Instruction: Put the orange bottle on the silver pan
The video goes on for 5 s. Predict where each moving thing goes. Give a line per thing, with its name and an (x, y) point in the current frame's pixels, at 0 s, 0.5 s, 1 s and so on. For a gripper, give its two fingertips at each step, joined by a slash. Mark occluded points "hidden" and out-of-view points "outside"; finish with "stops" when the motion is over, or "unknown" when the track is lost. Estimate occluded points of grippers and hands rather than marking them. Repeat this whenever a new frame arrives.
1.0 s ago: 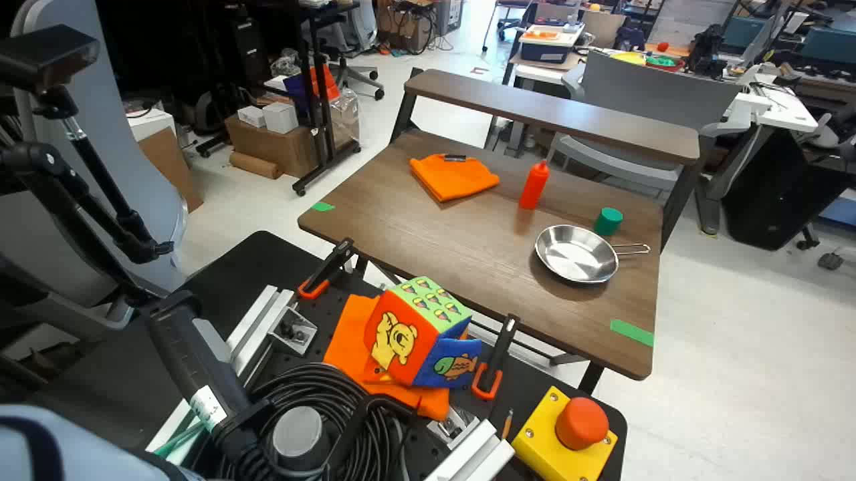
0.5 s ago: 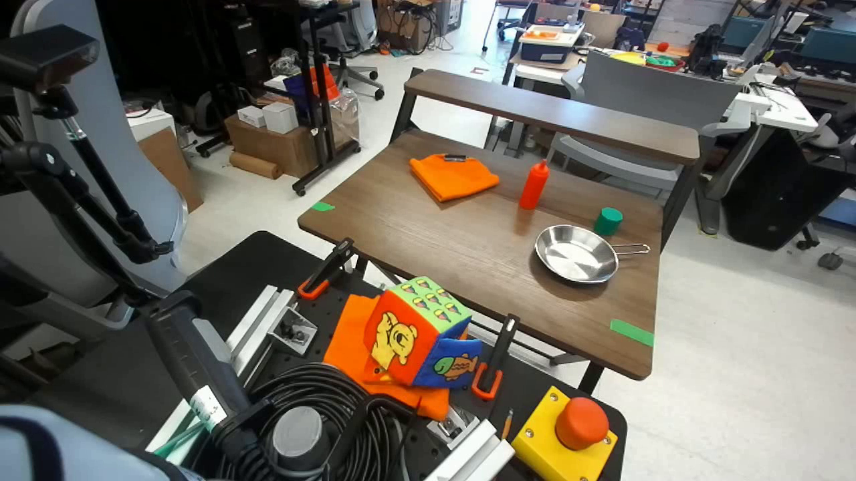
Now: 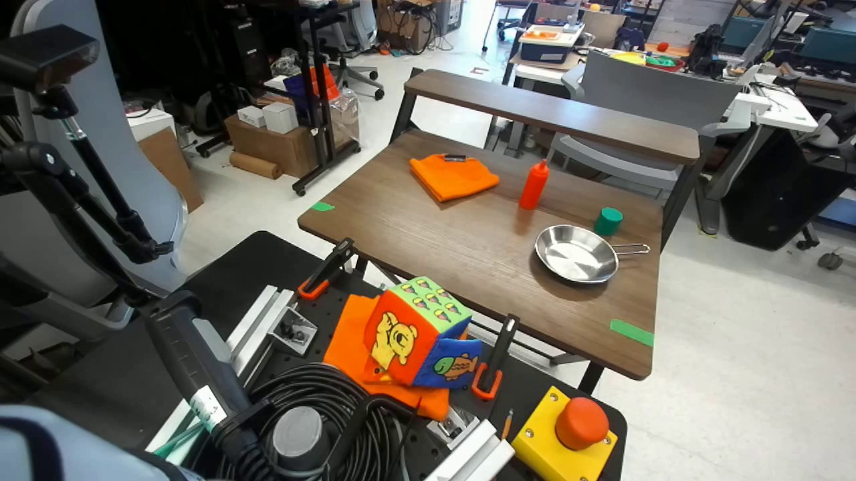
orange bottle: (534, 186) (534, 186) (534, 186) (534, 186) (534, 186) (534, 186) (534, 186) (535, 184) (548, 162) (561, 140) (577, 142)
gripper: outside outside outside (630, 56)/(569, 40) (589, 120)/(540, 104) (569, 152)/(525, 137) (564, 172)/(521, 158) (560, 180)/(519, 167) (548, 188)/(528, 183) (566, 152)/(547, 148) (588, 136)/(568, 131)

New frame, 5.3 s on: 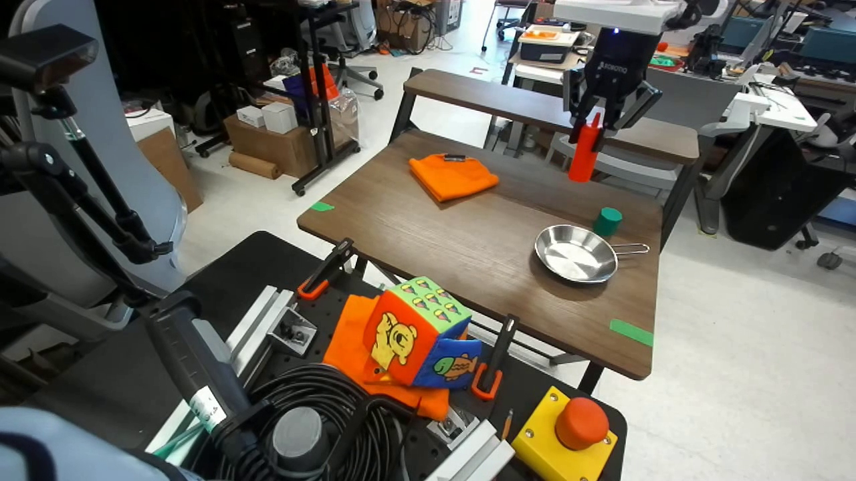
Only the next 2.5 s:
orange bottle: (586, 150) (593, 199) (590, 224) (587, 240) stops
gripper: (596, 152)/(576, 145) (601, 201)/(584, 190) (596, 236)/(580, 223) (592, 246)/(578, 234) (590, 239)/(576, 228) (592, 225)/(557, 201)

